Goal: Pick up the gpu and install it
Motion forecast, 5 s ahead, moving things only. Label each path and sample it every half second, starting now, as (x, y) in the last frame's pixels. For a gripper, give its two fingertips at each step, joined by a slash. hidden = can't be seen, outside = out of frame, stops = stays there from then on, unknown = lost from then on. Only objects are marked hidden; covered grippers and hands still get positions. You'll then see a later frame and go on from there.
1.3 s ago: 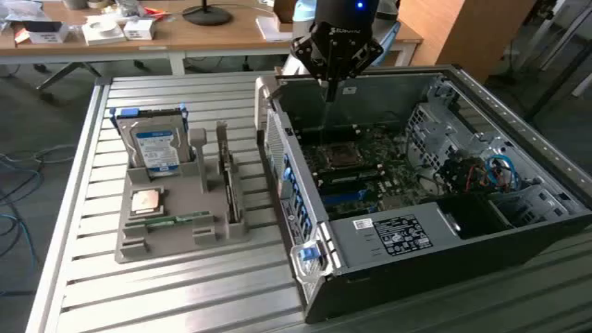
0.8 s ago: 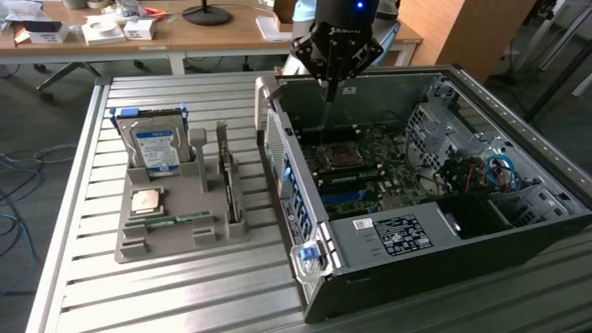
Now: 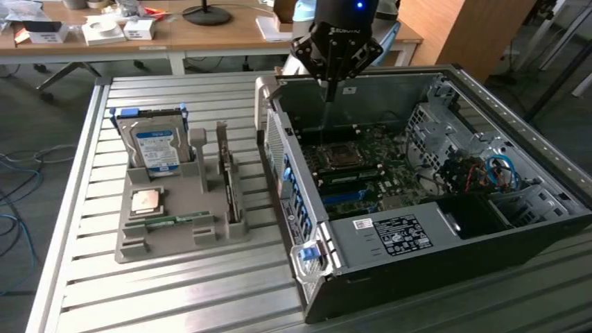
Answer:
gripper: (327, 97)/(327, 97) (324, 98)/(324, 98) (320, 98)/(320, 98) (315, 99)/(314, 99) (309, 99)/(309, 99) (302, 100)/(302, 100) (296, 101)/(295, 101) (288, 101)/(288, 101) (281, 102)/(281, 102) (274, 103)/(273, 103) (267, 103)/(267, 103)

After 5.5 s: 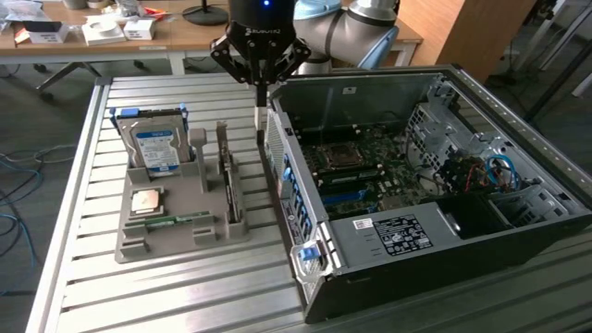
gripper: (260, 104)/(260, 104) (254, 105)/(253, 105) (247, 105)/(247, 105) (240, 106)/(240, 106) (235, 107)/(235, 107) (229, 107)/(229, 107) (224, 108)/(224, 108) (219, 108)/(219, 108) stops

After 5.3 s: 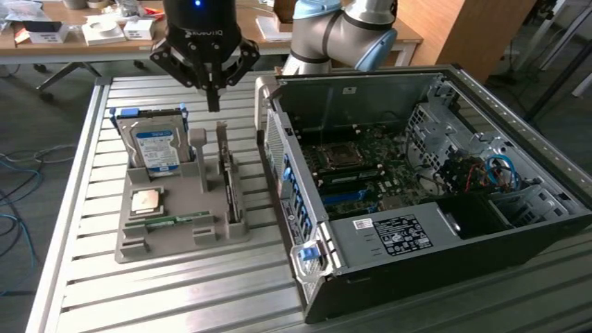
gripper: (215, 110)/(215, 110) (216, 112)/(215, 112) (216, 113)/(215, 113) (216, 115)/(216, 115) (216, 115)/(216, 115) (216, 115)/(216, 115) (216, 115)/(216, 115) (216, 115)/(216, 115) (216, 115)/(216, 115) (222, 115)/(209, 115) (229, 114)/(203, 115)

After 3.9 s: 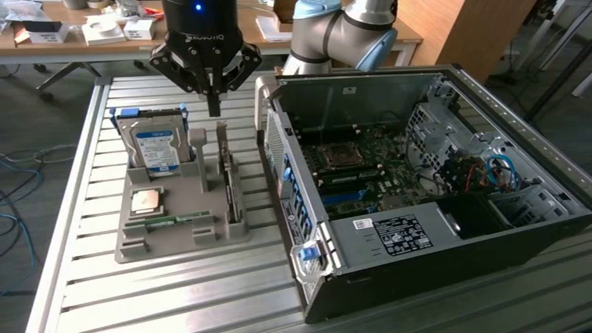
gripper: (216, 115)/(216, 115) (221, 115)/(211, 115) (227, 114)/(204, 115) (234, 112)/(197, 114) (234, 112)/(197, 114) (234, 114)/(198, 116) (234, 118)/(198, 120) (234, 122)/(199, 124) (234, 125)/(200, 127) (235, 128)/(200, 130) (235, 130)/(201, 132)

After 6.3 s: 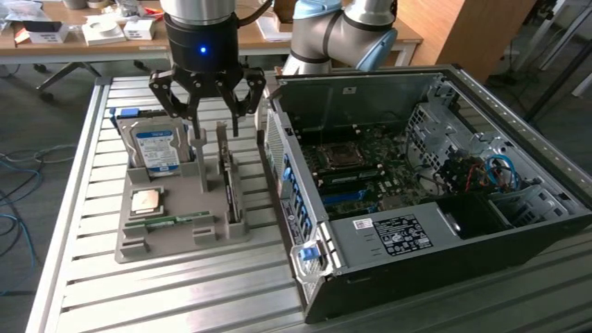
gripper: (235, 134)/(201, 137) (235, 135)/(201, 137) (235, 135)/(202, 138) (235, 137)/(202, 139) (235, 138)/(202, 141) (235, 138)/(202, 141) (235, 139)/(202, 141) (236, 140)/(203, 143) (236, 143)/(203, 145) stops

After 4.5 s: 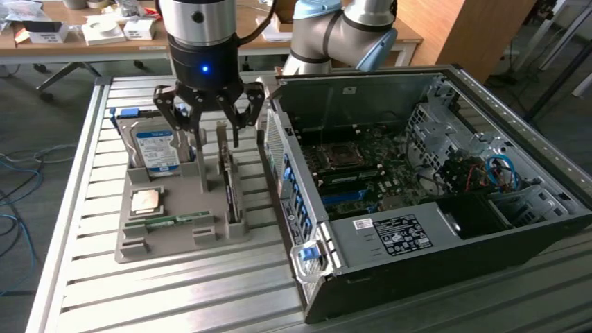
gripper: (236, 145)/(203, 147) (236, 146)/(204, 149) (236, 147)/(204, 150) (236, 147)/(204, 150) (236, 148)/(204, 151) (236, 149)/(204, 152) (236, 151)/(204, 153) (236, 152)/(205, 155) (237, 154)/(205, 156) stops

